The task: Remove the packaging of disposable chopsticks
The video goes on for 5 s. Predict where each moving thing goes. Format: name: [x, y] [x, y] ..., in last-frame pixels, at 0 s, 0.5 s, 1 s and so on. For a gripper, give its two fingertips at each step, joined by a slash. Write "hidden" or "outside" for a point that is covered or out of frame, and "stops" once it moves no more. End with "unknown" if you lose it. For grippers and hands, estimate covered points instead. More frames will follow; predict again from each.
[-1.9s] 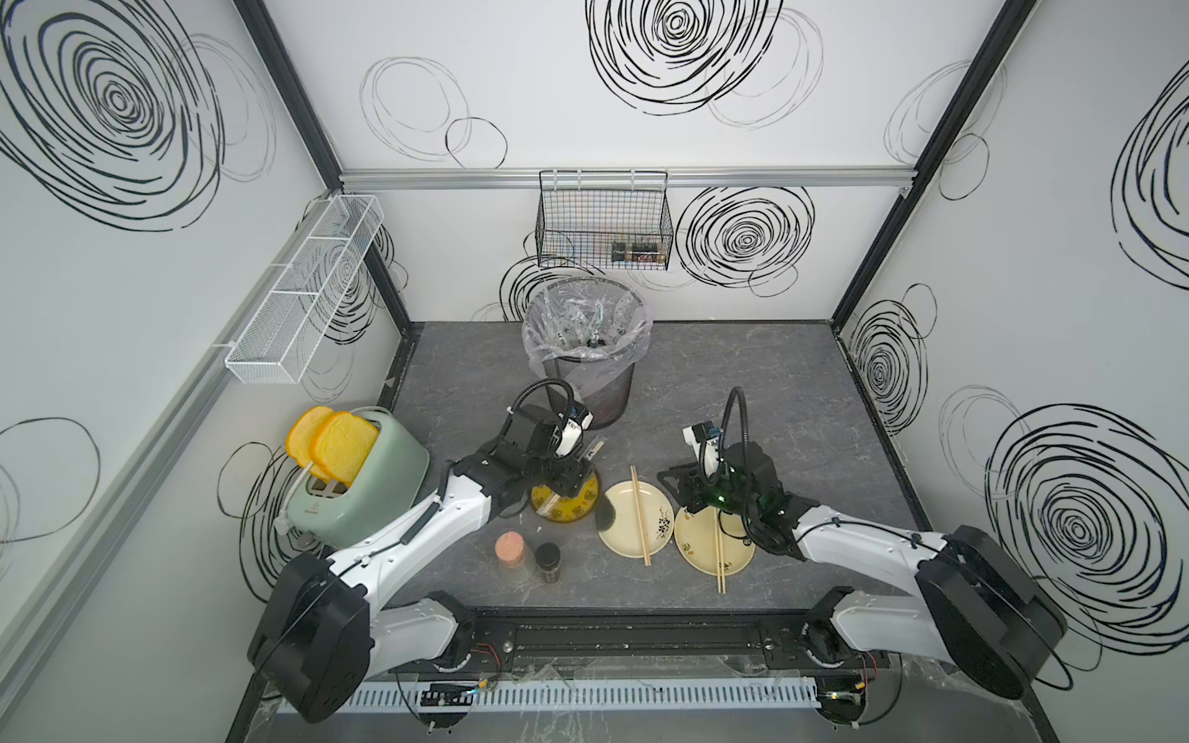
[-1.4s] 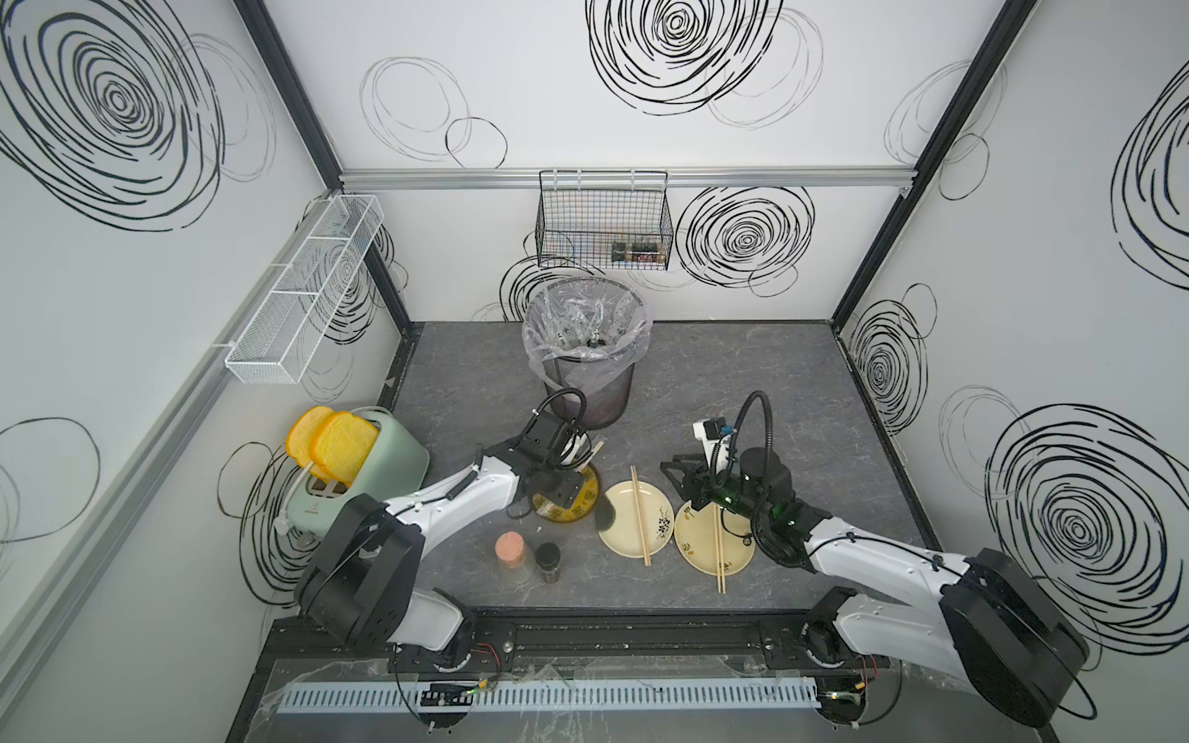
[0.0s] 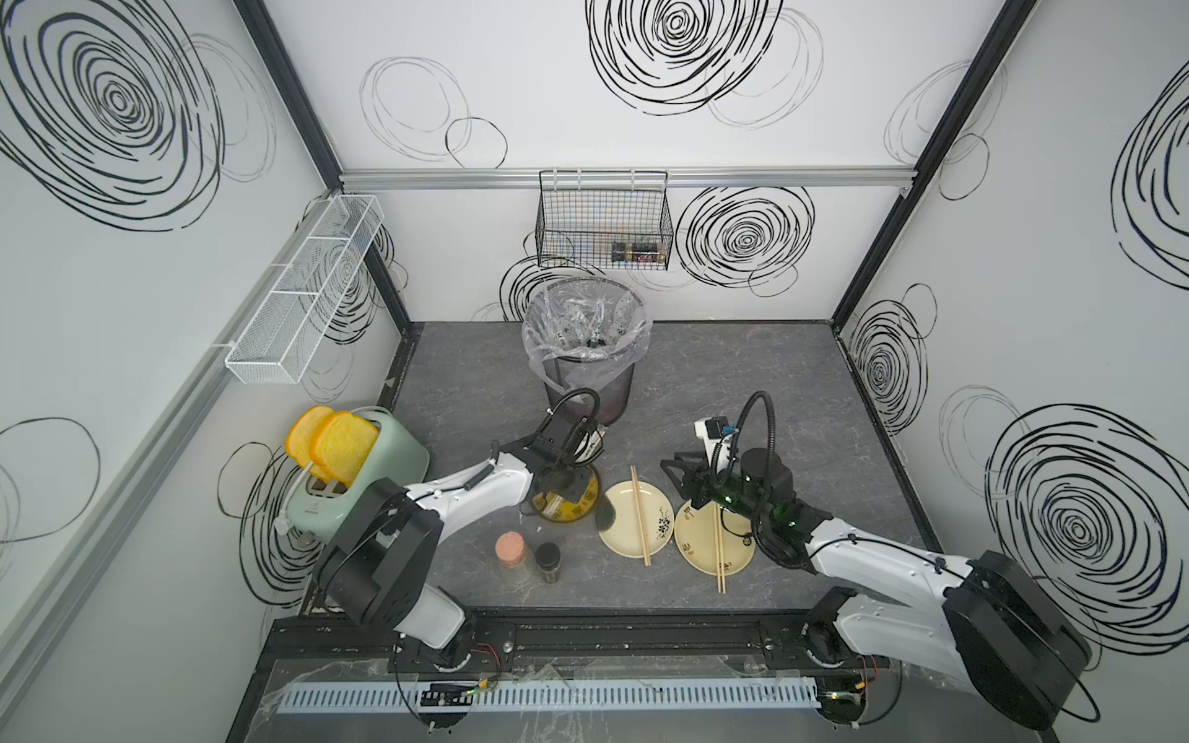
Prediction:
wooden chopsticks: [572, 477] [600, 462] [631, 450] [642, 451] [643, 450] [642, 461] [633, 470] [627, 472] [622, 461] [621, 450] [628, 452]
clear plastic chopstick wrapper: [572, 477] [600, 462] [631, 450] [642, 451] [643, 450] [642, 461] [633, 470] [627, 472] [622, 461] [621, 450] [628, 452]
robot's left gripper: [574, 477]/[578, 479] [610, 465]/[614, 468] [636, 463]/[640, 465] [641, 467]/[644, 469] [635, 464]/[646, 471] [605, 434]/[624, 447] [631, 431]/[644, 446] [641, 438]/[643, 441] [629, 415]/[630, 416] [625, 401]/[626, 402] [631, 401]/[633, 403]
robot's right gripper: [660, 464]/[673, 457] [667, 461]/[680, 454] [664, 454]/[671, 447] [640, 440]/[646, 435] [633, 447]/[634, 446] [637, 454]/[638, 453] [619, 475]/[620, 474] [615, 478]/[615, 477] [622, 489]/[624, 477] [619, 493]/[620, 485] [627, 492]/[627, 491]

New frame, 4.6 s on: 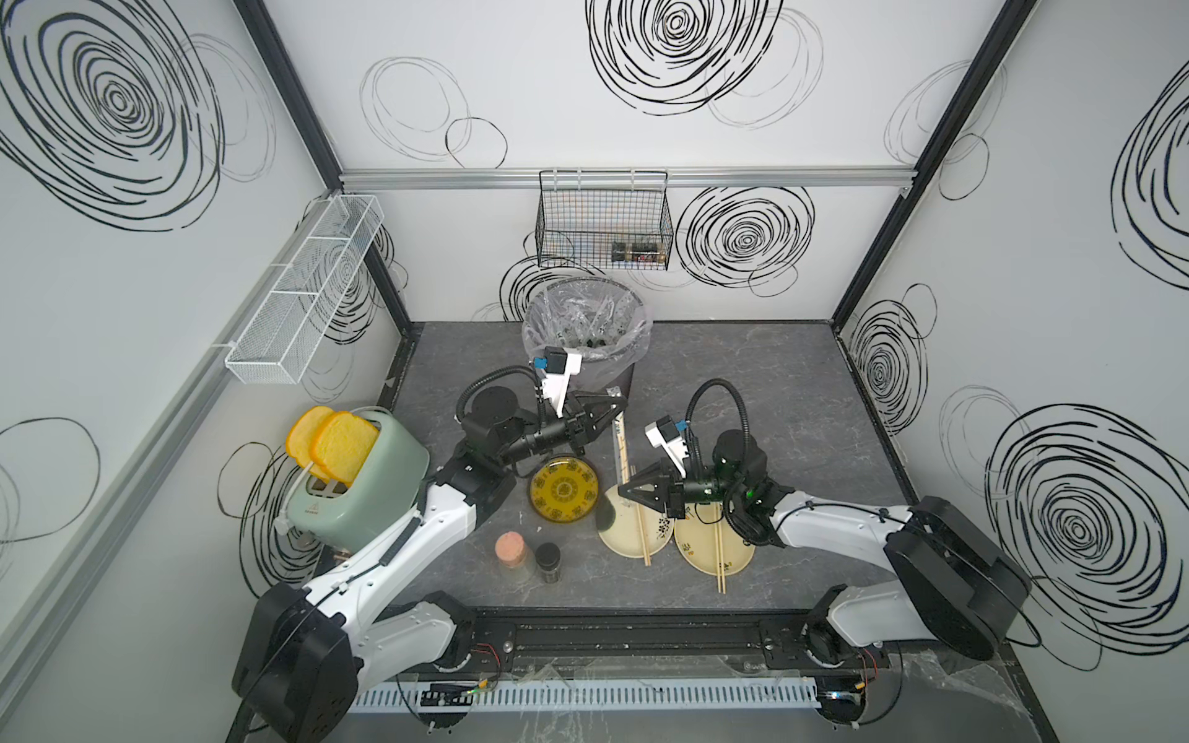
wooden chopsticks: [621, 448] [630, 453] [637, 457] [642, 450] [644, 446] [646, 442] [646, 441] [645, 451] [648, 452] [650, 443] [649, 440]
clear plastic chopstick wrapper: [621, 448] [630, 453] [637, 463] [642, 472] stops
robot's left gripper: [624, 400]/[626, 401] [633, 403]/[635, 405] [641, 418]/[642, 420] [647, 445]/[649, 448] [630, 416]/[645, 430] [644, 429]/[651, 435] [648, 447]/[649, 448] [648, 459]/[650, 460] [652, 480]/[654, 482] [648, 467]/[659, 477] [637, 425]/[652, 437]
robot's right gripper: [619, 489]/[619, 486] [628, 493]/[628, 493] [636, 505]/[636, 504] [638, 498]/[638, 497] [639, 487]/[639, 486] [638, 485]/[639, 484] [638, 488]/[639, 487] [641, 498]/[641, 497] [643, 498]/[643, 497] [642, 491]/[642, 490] [639, 489]/[640, 488]

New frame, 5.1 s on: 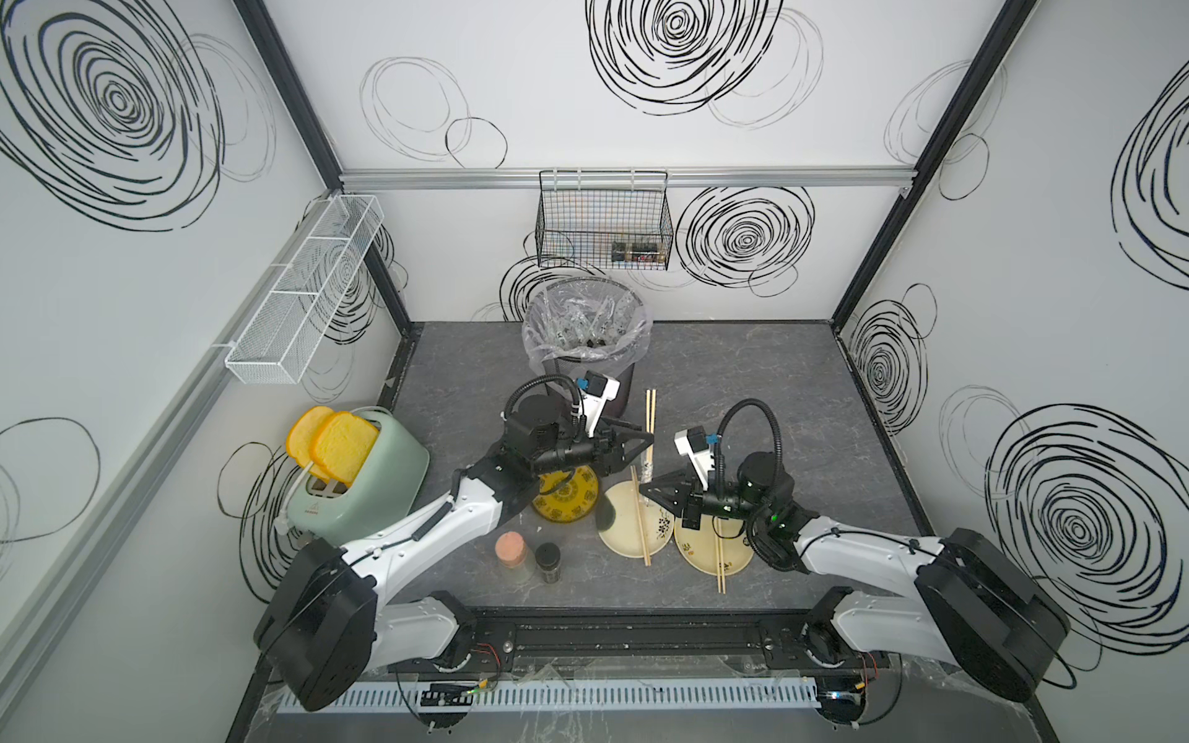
wooden chopsticks: [648, 440] [648, 442] [648, 442] [648, 442] [646, 442] [645, 440] [615, 427] [610, 424] stops
clear plastic chopstick wrapper: [645, 477] [645, 479] [645, 479] [645, 479] [645, 479] [643, 477] [622, 470] [620, 469] [617, 468] [621, 476] [631, 502]
robot's left gripper: [641, 428]/[652, 438] [653, 450]/[655, 452] [655, 469]/[658, 472] [641, 447]/[657, 460] [640, 410]/[656, 424] [651, 416]/[652, 417] [618, 401]/[619, 402] [606, 396]/[607, 396] stops
robot's right gripper: [639, 489]/[640, 488] [640, 489]/[640, 488] [640, 493]/[640, 492] [640, 489]/[640, 488] [638, 490]/[638, 489] [636, 487]/[636, 486] [625, 500]/[626, 499] [628, 513]/[628, 512] [632, 514]/[638, 502] [617, 484]/[620, 478] [626, 511]/[630, 504]

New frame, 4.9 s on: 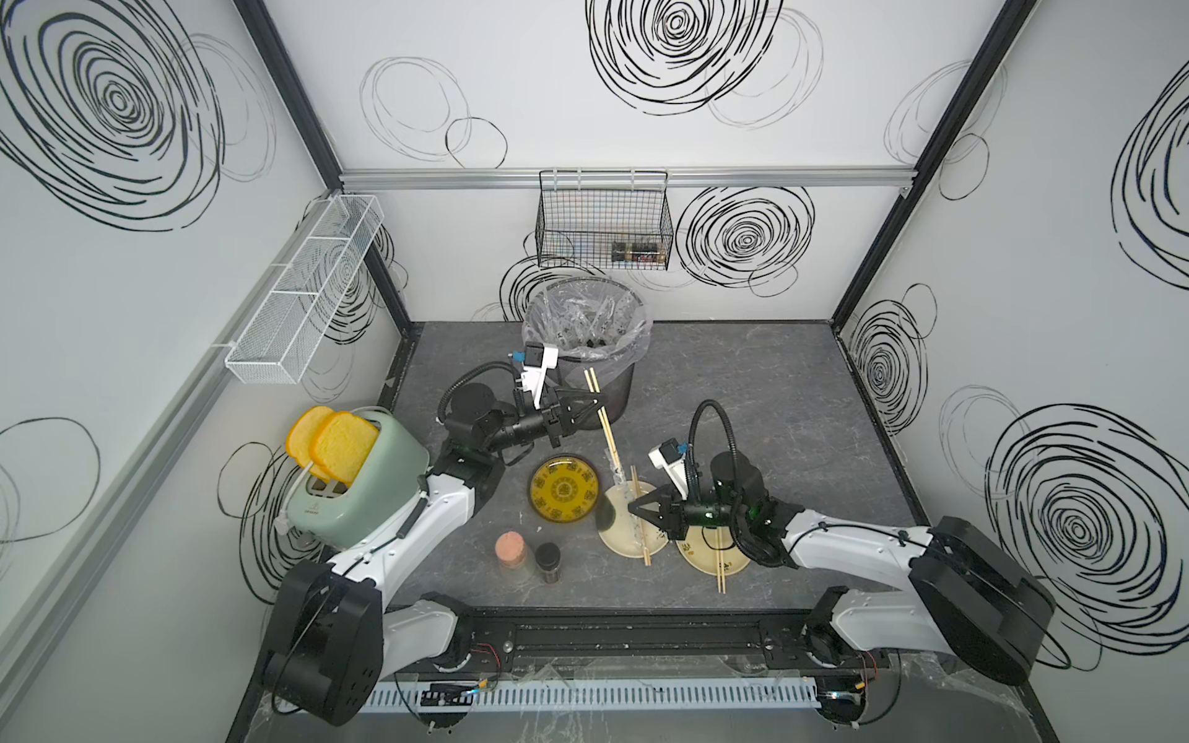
wooden chopsticks: [604, 420] [606, 422] [606, 422] [610, 427] [622, 438] [634, 438] [663, 444] [671, 446] stops
clear plastic chopstick wrapper: [630, 500] [635, 509] [635, 510] [638, 518] [644, 525] [650, 529] [666, 536] [668, 536] [666, 536] [664, 540] [647, 523]
robot's left gripper: [605, 395]/[605, 396] [606, 397]/[607, 397] [607, 398]/[608, 398] [612, 402]/[612, 403] [626, 417]/[626, 417] [624, 416]/[629, 425] [625, 486]/[638, 504] [658, 501]/[675, 520] [665, 504]/[671, 510] [660, 511]/[660, 511] [641, 513]/[642, 513]
robot's right gripper: [628, 509]/[629, 508] [618, 493]/[625, 480] [619, 494]/[623, 487] [626, 481]/[635, 464] [610, 448]/[613, 440] [625, 441]/[626, 440] [653, 448]/[653, 447] [658, 447]/[659, 447] [660, 447]/[660, 446] stops

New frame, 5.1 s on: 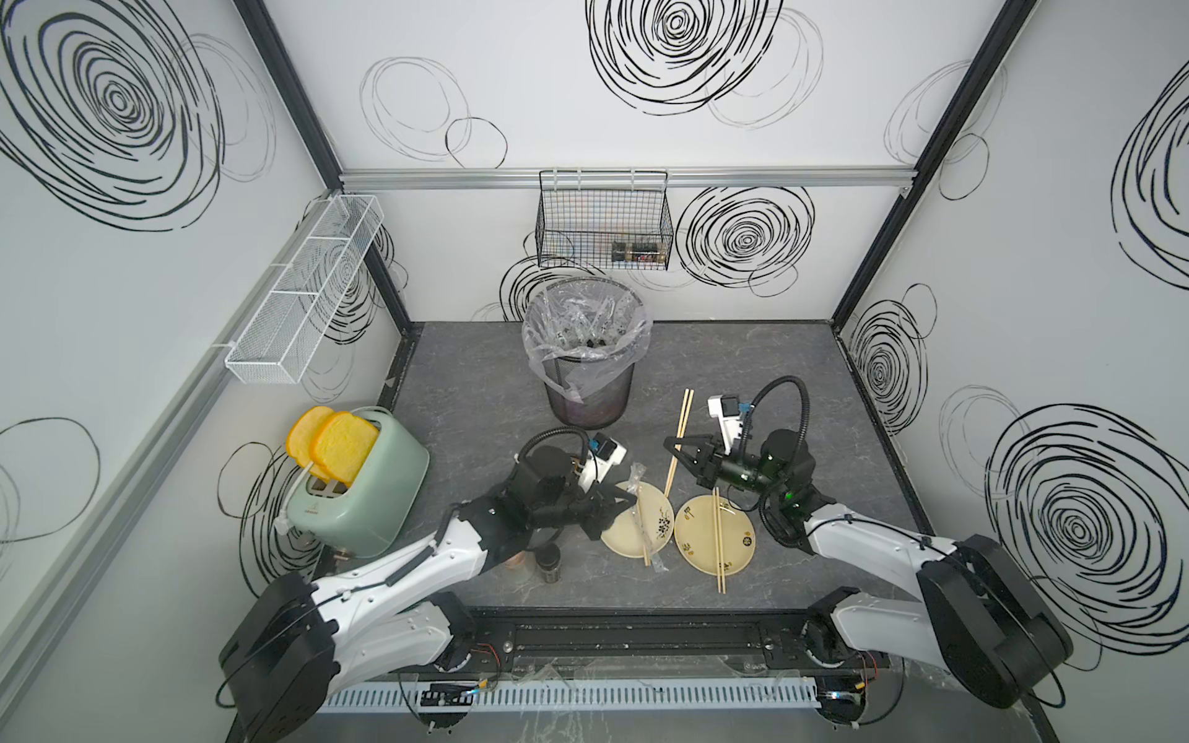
wooden chopsticks: [678, 442] [654, 459] stops
clear plastic chopstick wrapper: [643, 518] [606, 360] [590, 325] [593, 331] [594, 339] [594, 340] [591, 334] [588, 328] stops
robot's left gripper: [634, 499]/[635, 499] [584, 329]/[584, 330] [581, 263]/[582, 263] [597, 319]/[598, 319] [597, 353]/[597, 353] [591, 349]/[604, 361] [590, 322]/[614, 339] [588, 297]/[616, 316] [574, 321]/[603, 338] [557, 409]/[585, 428] [622, 487]/[640, 509]
robot's right gripper: [666, 442]/[666, 441] [643, 461]/[643, 460] stops

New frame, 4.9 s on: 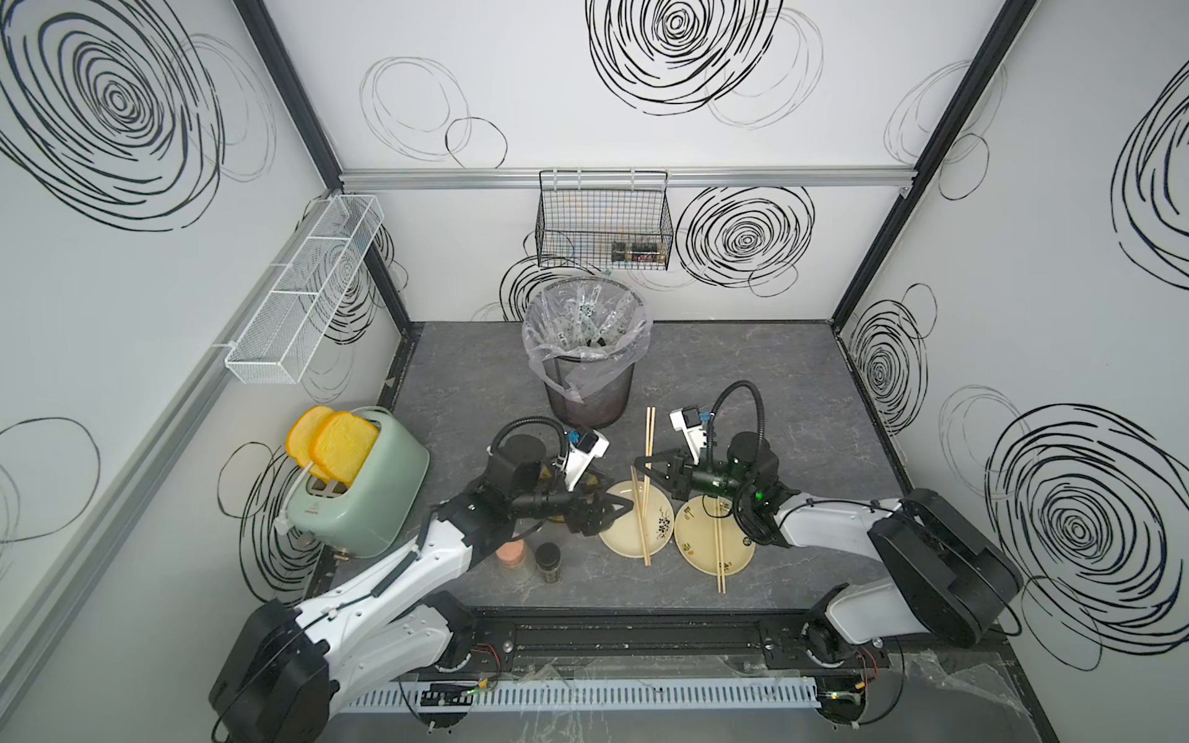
wooden chopsticks: [648, 459] [654, 455] [656, 452] [626, 453] [582, 470] [573, 476] [570, 481] stops
robot's left gripper: [613, 481]/[631, 504] [647, 494]/[661, 508] [661, 489]/[662, 490] [629, 487]/[630, 488] [579, 509]/[581, 509] [564, 508]/[566, 509] [559, 505]/[562, 506] [555, 508]/[562, 511] [553, 505]/[568, 509] [552, 495]/[572, 501] [558, 480]/[568, 483]
robot's right gripper: [636, 462]/[637, 462] [642, 458]/[642, 458] [643, 458]/[643, 457] [641, 461]/[647, 453] [656, 446]/[665, 441] stops

